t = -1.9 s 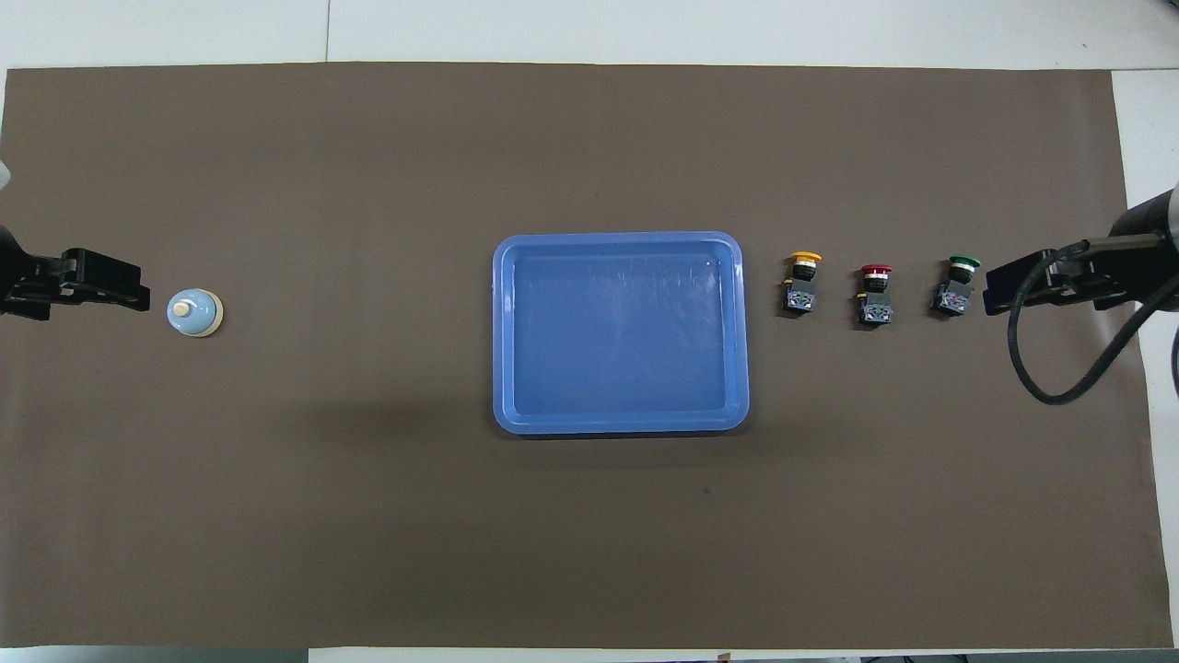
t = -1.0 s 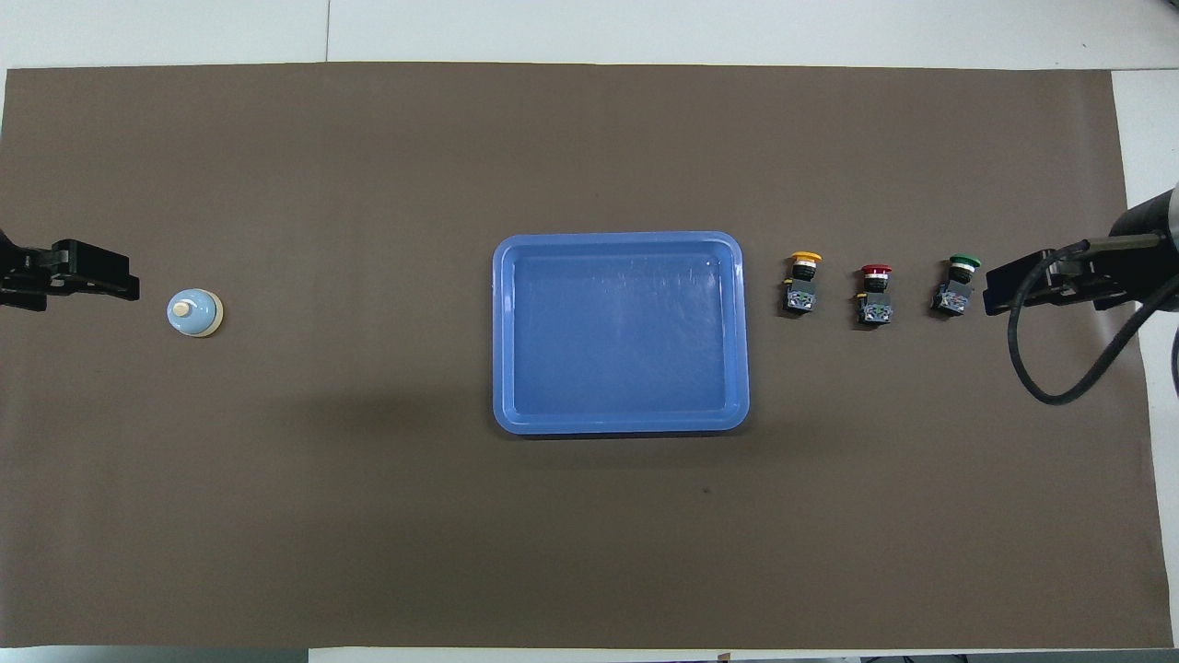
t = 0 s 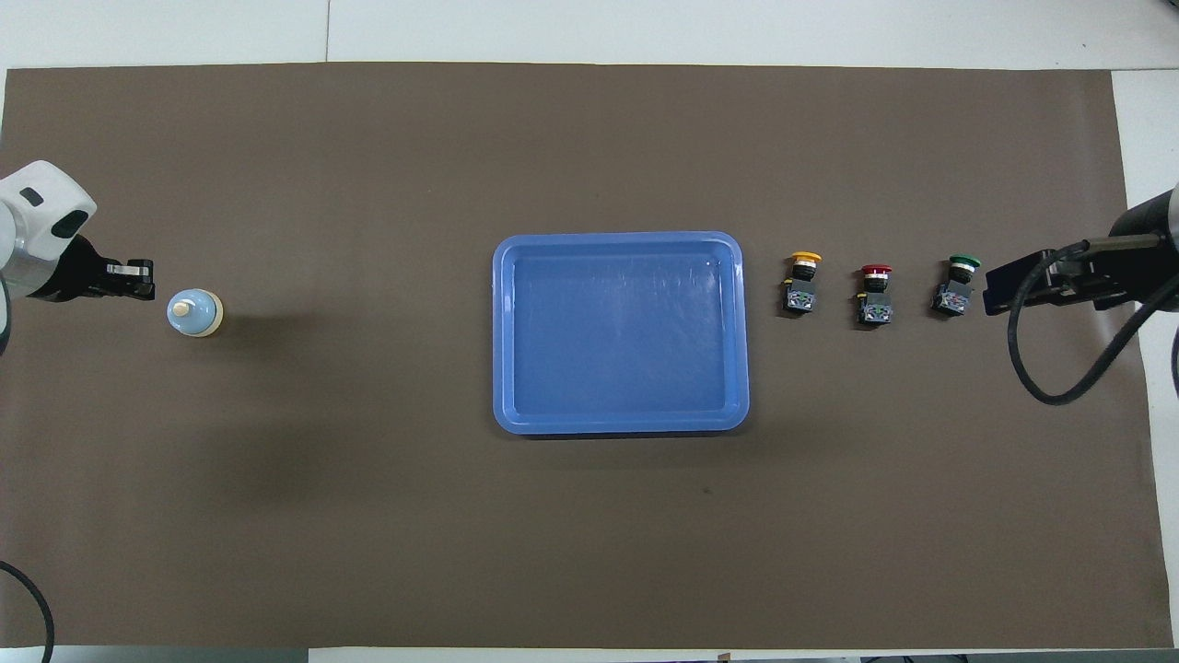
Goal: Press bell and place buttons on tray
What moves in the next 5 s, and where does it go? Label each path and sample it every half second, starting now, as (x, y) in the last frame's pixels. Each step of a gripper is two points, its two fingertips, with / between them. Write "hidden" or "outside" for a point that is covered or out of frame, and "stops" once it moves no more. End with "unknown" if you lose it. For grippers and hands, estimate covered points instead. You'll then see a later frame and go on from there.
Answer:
left gripper: (153, 284)/(153, 296) (177, 297)/(177, 306) (162, 288)/(161, 298) (151, 305)/(149, 319) (162, 315)/(160, 330) (164, 319)/(162, 333) (160, 318)/(158, 333) (149, 317)/(147, 331) stops
right gripper: (986, 295)/(987, 311) (986, 295)/(987, 311) (986, 295)/(987, 311) (986, 295)/(987, 311) (986, 295)/(987, 311) (982, 298)/(986, 314) (946, 306)/(952, 322) (817, 299)/(837, 310) (794, 292)/(826, 301) (785, 289)/(816, 295) (787, 279)/(814, 285)

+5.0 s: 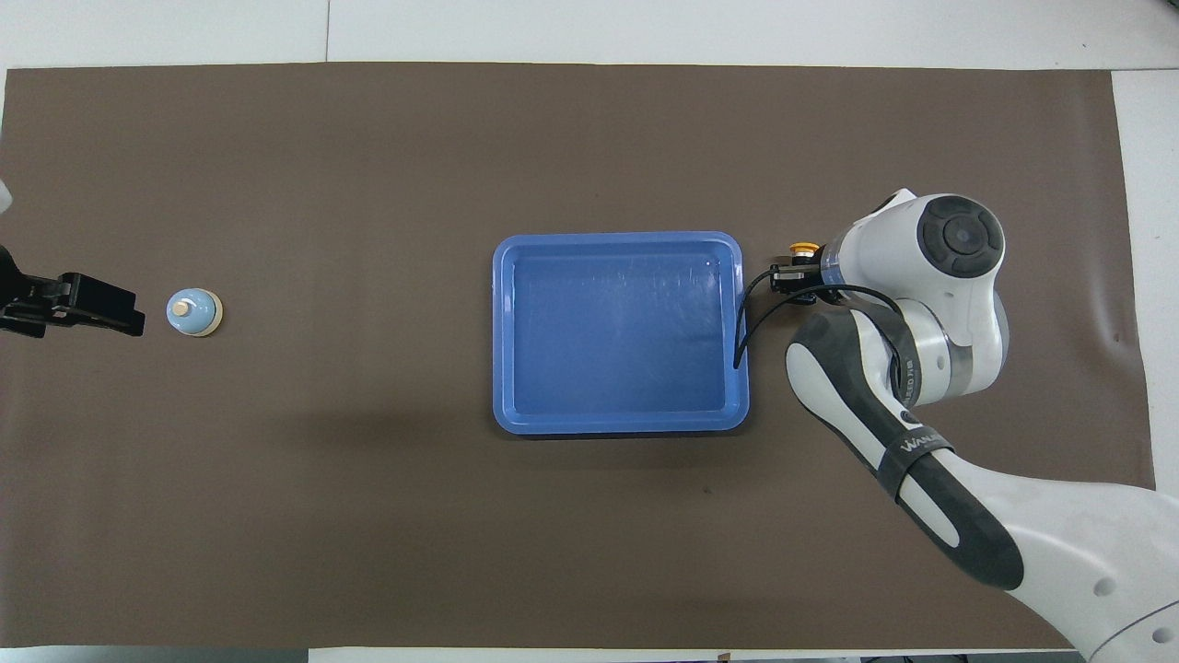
yellow push button: (801, 273) hidden hidden (689, 300) (689, 300) (689, 300) (689, 300) (689, 300) (689, 300) hidden hidden
red push button: hidden (875, 296) (875, 296) (875, 296) hidden (875, 296) (875, 296) (873, 293) (849, 265) hidden hidden
right gripper: (787, 278)/(814, 284) (694, 284)/(721, 292) (670, 298)/(698, 308) (672, 294)/(708, 307) (751, 256)/(790, 268) (863, 258)/(905, 265) (855, 299)/(895, 302) (858, 301)/(887, 303) (828, 273)/(858, 277) (688, 293)/(717, 300) (613, 309)/(642, 319)

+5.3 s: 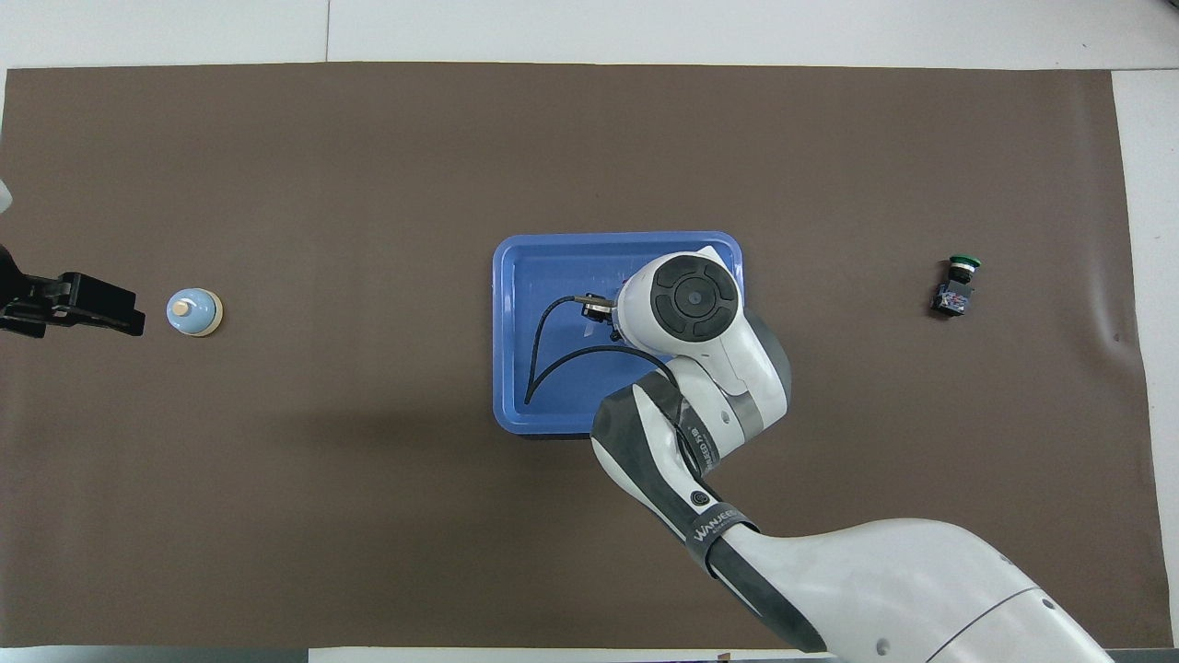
green push button: (956, 285) (956, 285) hidden (956, 285) (956, 285) (956, 285) (924, 265) (847, 221) hidden hidden hidden
right gripper: (615, 317)/(645, 326) (673, 282)/(713, 295) (833, 254)/(874, 267) (934, 284)/(973, 296) (937, 286)/(971, 296) (939, 286)/(969, 296) (907, 267)/(937, 277) (775, 242)/(806, 251) (599, 300)/(632, 303) (556, 325)/(586, 327) (560, 324)/(592, 327)

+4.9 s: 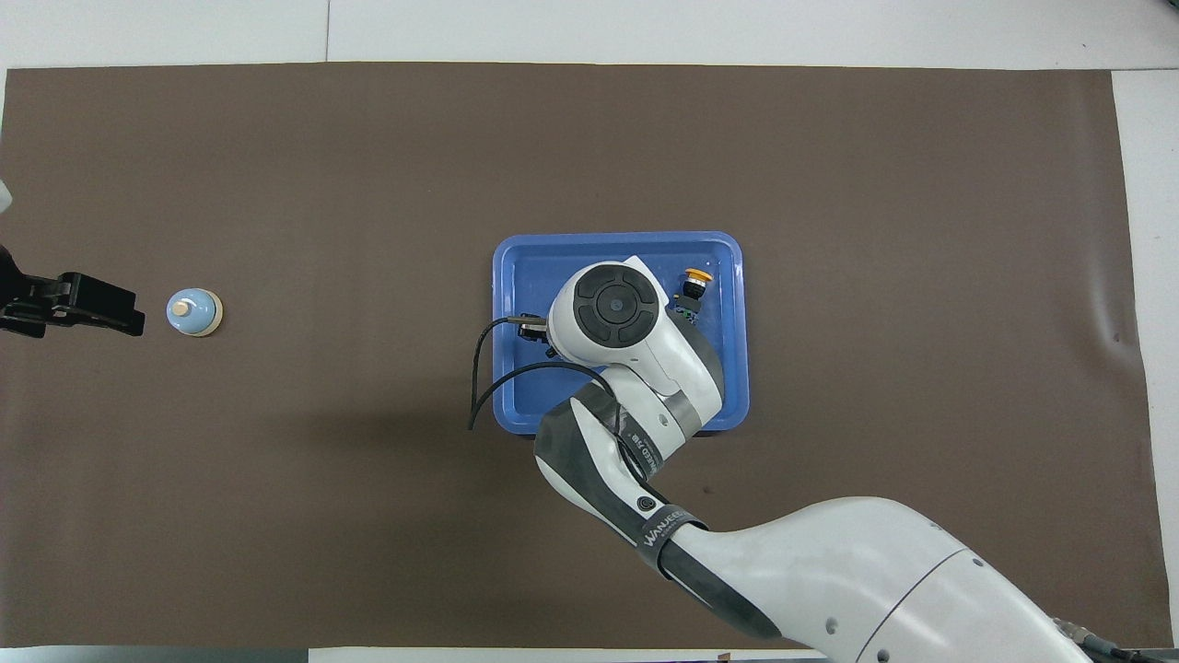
left gripper: (144, 317)/(142, 331) (144, 317)/(142, 331) (144, 317)/(142, 331) (144, 317)/(142, 331) (144, 317)/(142, 331) (144, 317)/(142, 331) (142, 308)/(140, 325) (132, 313)/(132, 328) (160, 306)/(160, 318) (182, 304)/(182, 315) (184, 298)/(182, 310)
right gripper: (556, 333)/(586, 335) (577, 285)/(617, 292) (748, 249)/(785, 260) (895, 283)/(908, 298) (954, 315)/(958, 332) stops

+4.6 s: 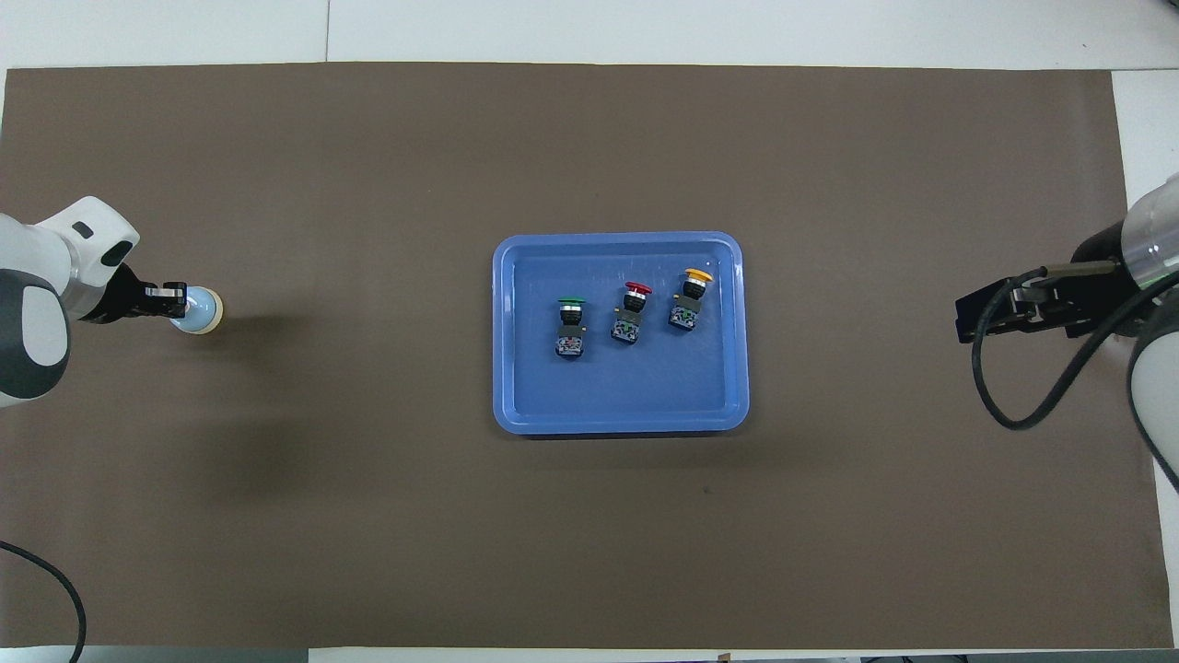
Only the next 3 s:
left gripper: (186, 304)/(186, 315) (183, 295)/(181, 308) (164, 332)/(162, 346) (182, 333)/(180, 346) (186, 330)/(184, 343) (174, 310)/(170, 325) (168, 304)/(166, 321)

